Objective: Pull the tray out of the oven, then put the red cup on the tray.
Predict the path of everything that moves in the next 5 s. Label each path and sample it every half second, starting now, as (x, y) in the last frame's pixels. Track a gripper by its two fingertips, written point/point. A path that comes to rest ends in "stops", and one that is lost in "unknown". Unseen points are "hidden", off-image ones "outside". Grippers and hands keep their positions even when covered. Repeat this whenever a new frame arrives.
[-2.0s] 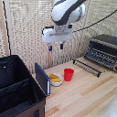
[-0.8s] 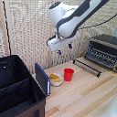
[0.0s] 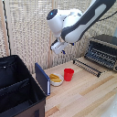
gripper: (72, 45)/(65, 52) (75, 44)/(69, 52) (80, 44)/(75, 53) (84, 45)/(79, 53) (89, 46)/(84, 54) (93, 46)/(88, 54) (96, 48)/(92, 55) (99, 50)/(95, 57) (104, 51)/(99, 58) (104, 52)/(101, 58) (103, 54)/(103, 54)

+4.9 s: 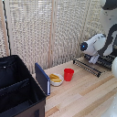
dark metal oven tray: (107, 52) (105, 53) (103, 53) (101, 55) stops
gripper: (103, 53)/(102, 55) (101, 54)/(101, 55) (95, 57)/(95, 58) (93, 59)/(93, 60) (93, 54)/(89, 61) (93, 49)/(87, 57) (92, 48)/(85, 56) (90, 50)/(82, 56) (88, 54)/(79, 59) (86, 59)/(76, 61) (85, 63)/(75, 65)

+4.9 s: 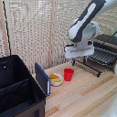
red cup: (69, 75) (69, 75) (69, 75) (69, 74) (69, 71) (70, 61) (70, 49) (74, 39) (82, 34) (89, 37) (93, 42)
gripper: (85, 62)/(75, 64) (83, 68)/(74, 69) (79, 71)/(70, 73) (77, 74)/(72, 75) (74, 73)/(74, 73) (75, 62)/(75, 62) (75, 51)/(75, 51) (79, 41)/(78, 41) (87, 37)/(86, 37) (94, 38)/(94, 38) (99, 44)/(98, 44)

